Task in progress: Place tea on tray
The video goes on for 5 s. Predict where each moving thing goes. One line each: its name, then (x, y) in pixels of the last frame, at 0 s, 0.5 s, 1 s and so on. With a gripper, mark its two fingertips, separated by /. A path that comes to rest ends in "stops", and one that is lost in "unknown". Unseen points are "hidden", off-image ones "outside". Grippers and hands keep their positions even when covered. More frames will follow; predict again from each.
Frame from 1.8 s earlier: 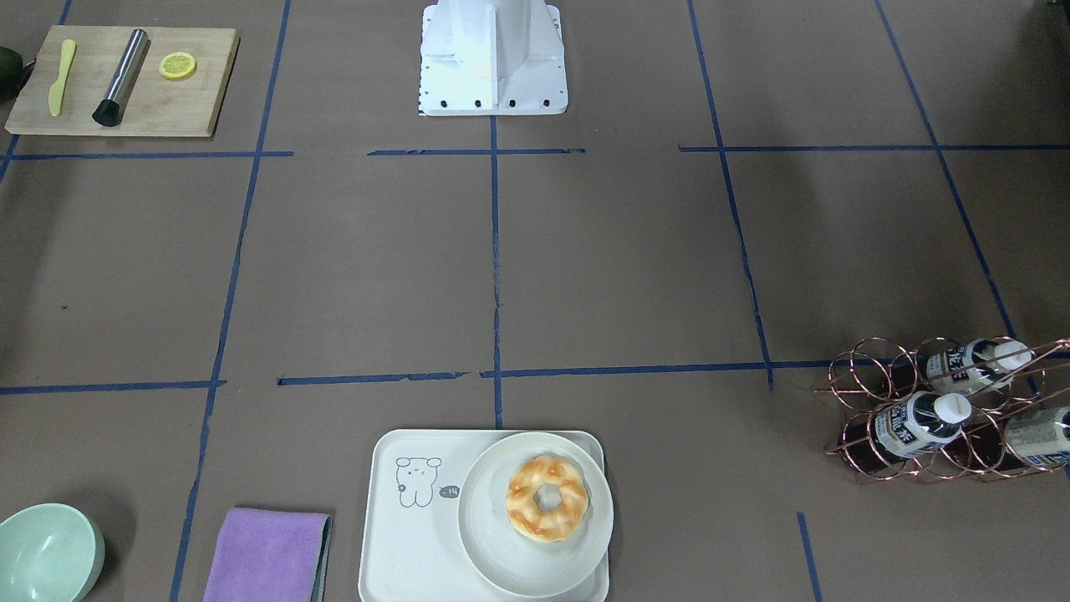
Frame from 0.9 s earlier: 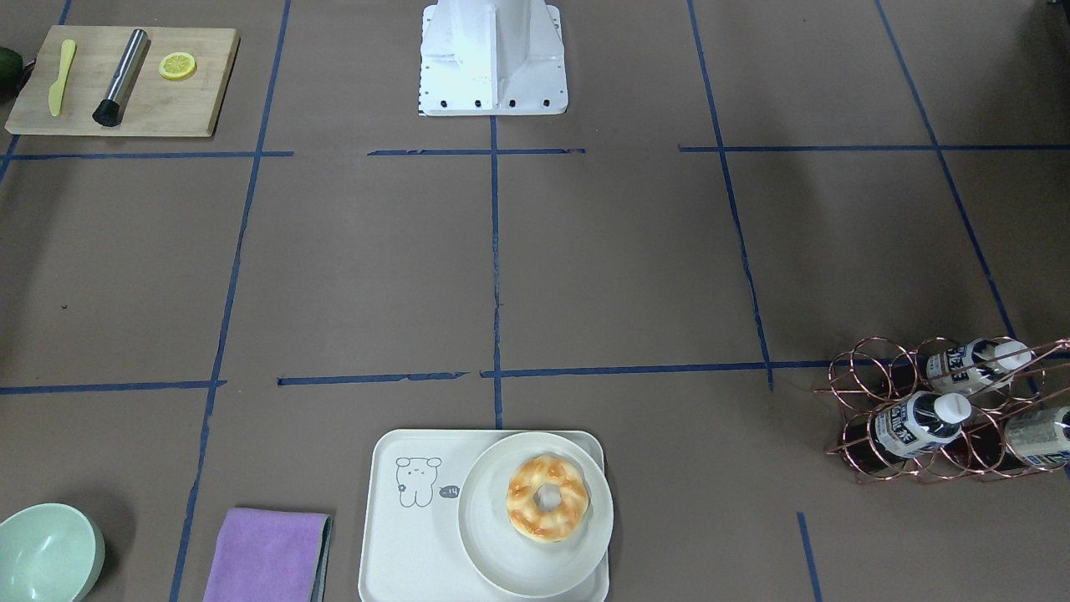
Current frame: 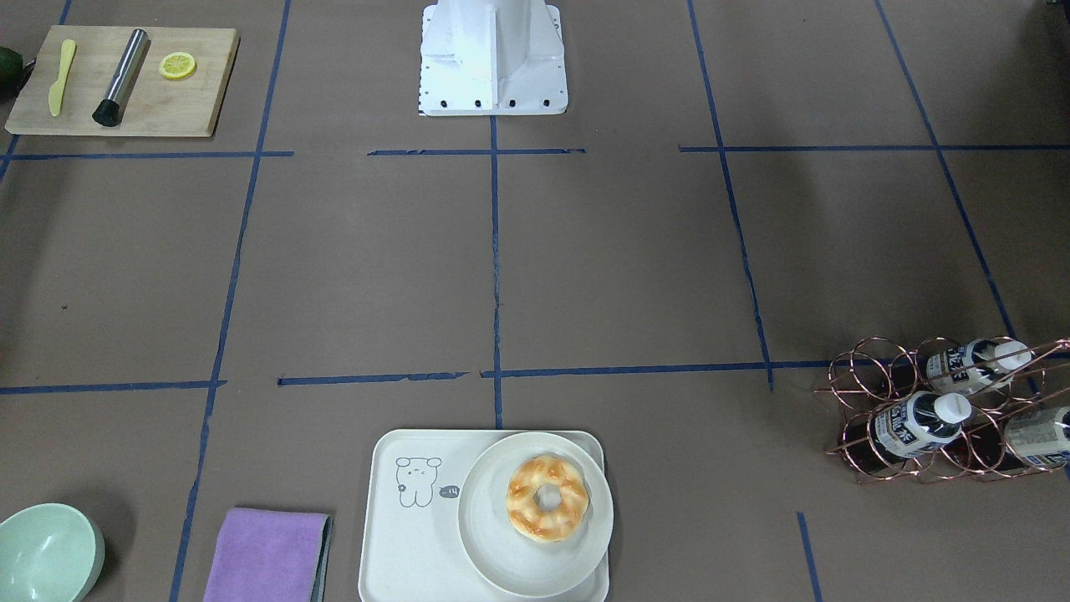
robot's left gripper: outside outside outside outside outside outside/(1023, 235) (1066, 273)/(998, 269) (1027, 297)/(955, 295) (1016, 316)/(943, 315) (1020, 331)/(944, 328) (1043, 339)/(968, 338)

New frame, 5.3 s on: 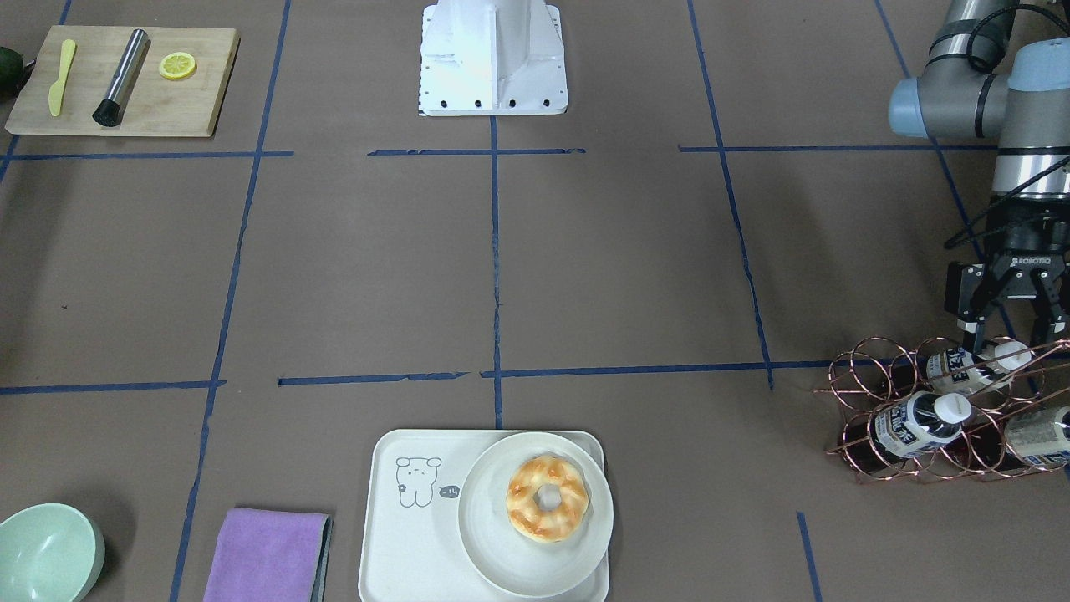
dark tea bottle with white cap: (960, 368) (960, 368) (960, 368) (963, 368) (970, 369) (977, 367) (984, 364) (992, 355) (1002, 337) (994, 318) (911, 295)
robot's left gripper: (1036, 351)/(969, 350) (1033, 360)/(979, 360) (1037, 362)/(985, 363) (1031, 366)/(989, 366) (1039, 373)/(1011, 373) (1056, 371)/(1027, 371) (1068, 366)/(1040, 365) outside/(1045, 354) outside outside outside/(1054, 243)

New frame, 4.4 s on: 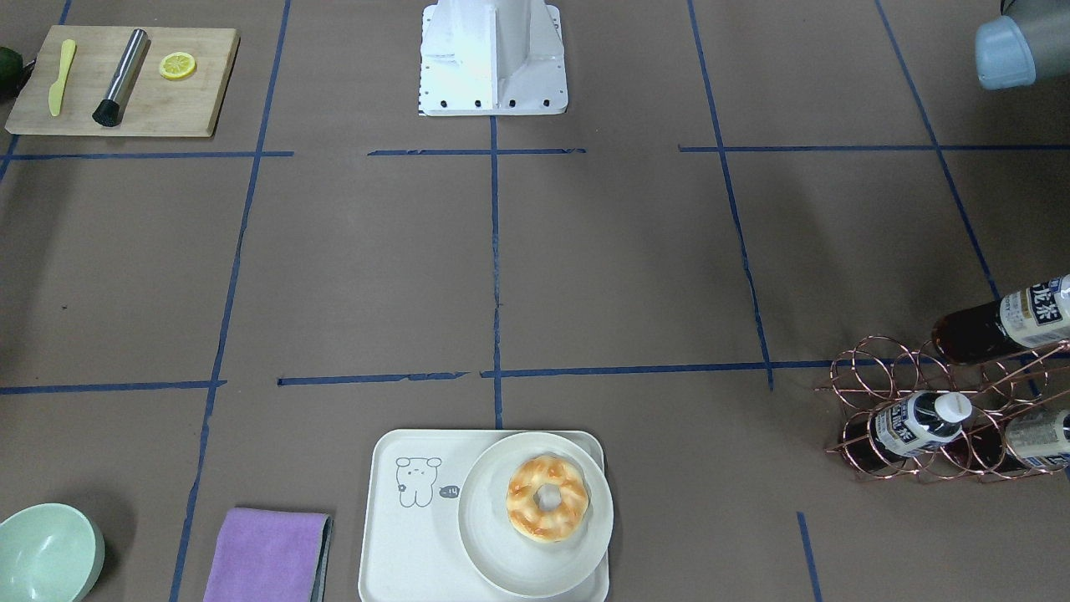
dark tea bottle with white cap: (1010, 323) (927, 299) (843, 276) (680, 269) (553, 267) (514, 274) (507, 271) (501, 268) (495, 265) stops
robot's left gripper: outside outside (917, 260)/(888, 258) (699, 248)/(672, 246) (570, 251)/(544, 249) (536, 258)/(510, 257) (530, 255)/(504, 254) (540, 249)/(489, 245) (549, 238)/(477, 232) (558, 220)/(483, 210) (668, 222)/(594, 214)

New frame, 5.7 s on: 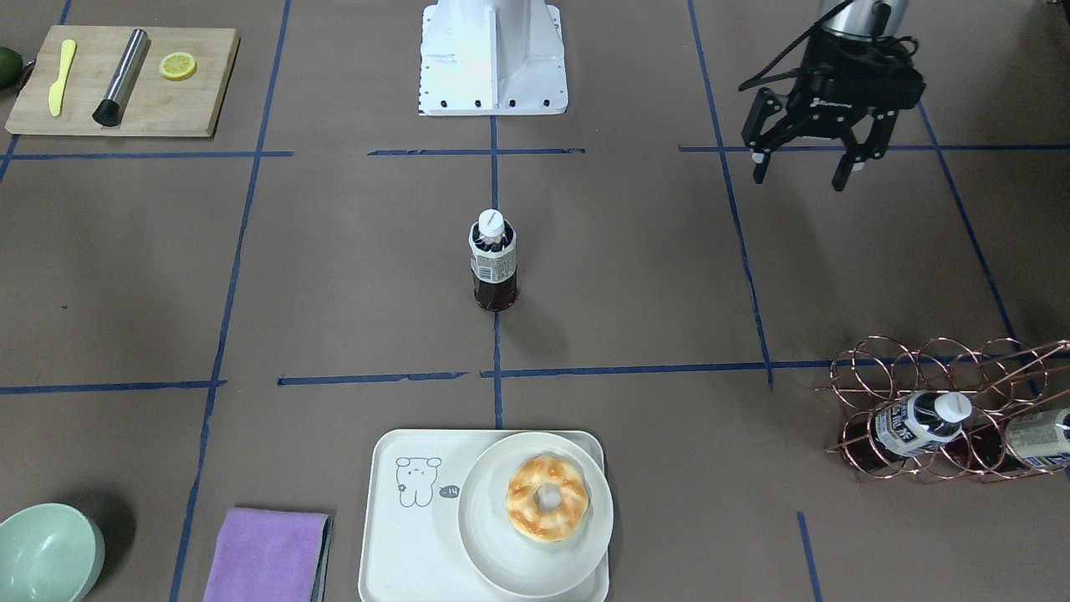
dark tea bottle with white cap: (493, 264) (493, 264) (493, 264) (493, 264) (493, 264) (493, 264) (493, 264) (493, 264) (493, 264) (490, 267) (472, 283)
robot's left gripper: (828, 188)/(755, 182) (962, 181)/(886, 175) (1055, 203)/(979, 191) outside/(1004, 194) outside/(1020, 190) stops
robot's right gripper: outside (148, 216)/(64, 223) (350, 194)/(270, 199) (469, 189)/(394, 193) (512, 199)/(440, 202) (527, 218)/(462, 219) (521, 228)/(464, 229) (516, 232)/(466, 233) (514, 234)/(467, 235) (512, 232)/(468, 233) (504, 231)/(474, 232)

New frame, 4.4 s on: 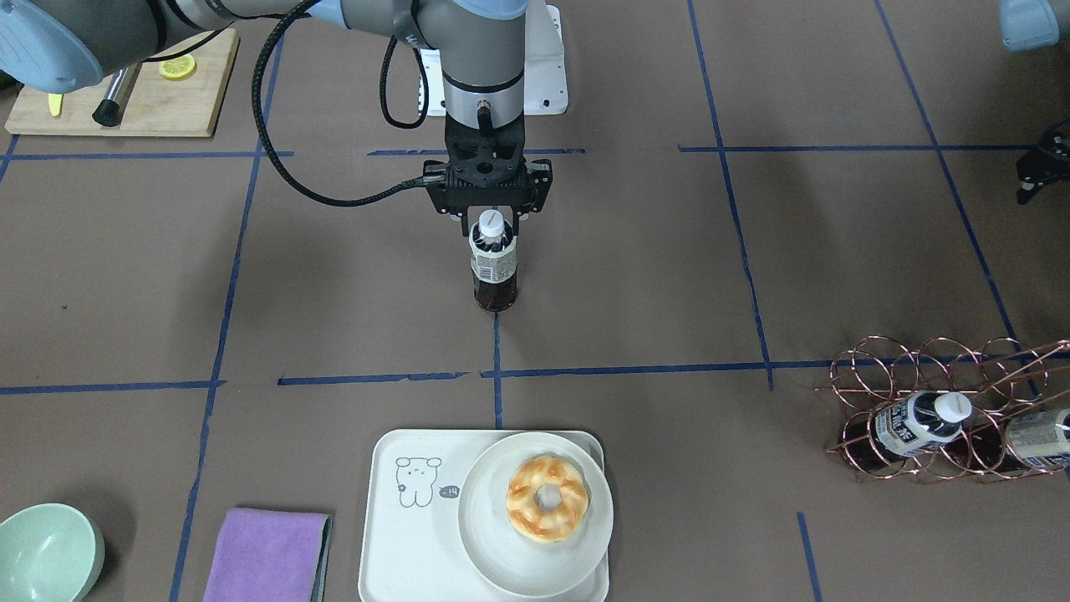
dark tea bottle with white cap: (493, 264) (476, 280) (458, 296) (440, 312) (412, 398) (389, 480) (393, 488) (397, 496) (409, 500) stops
robot's right gripper: (513, 232)/(467, 233) (507, 231)/(471, 232) (500, 223)/(474, 224) (455, 265)/(425, 266) (406, 387)/(374, 389) (386, 455)/(354, 457) (389, 469)/(358, 472) (395, 473)/(364, 476) (396, 477)/(359, 479) (419, 472)/(335, 479) (399, 420)/(309, 430)

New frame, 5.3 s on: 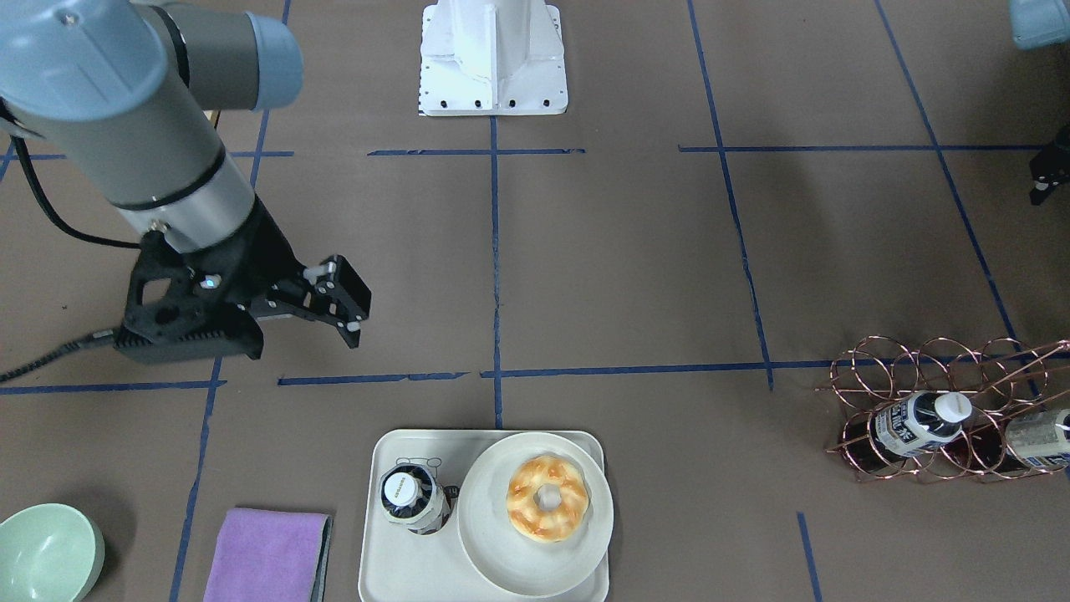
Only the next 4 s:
robot's left gripper: outside/(1036, 198) outside/(1063, 193) outside outside stops
robot's right gripper: (354, 345)/(264, 356) (200, 249)/(112, 267) outside outside outside outside outside outside outside

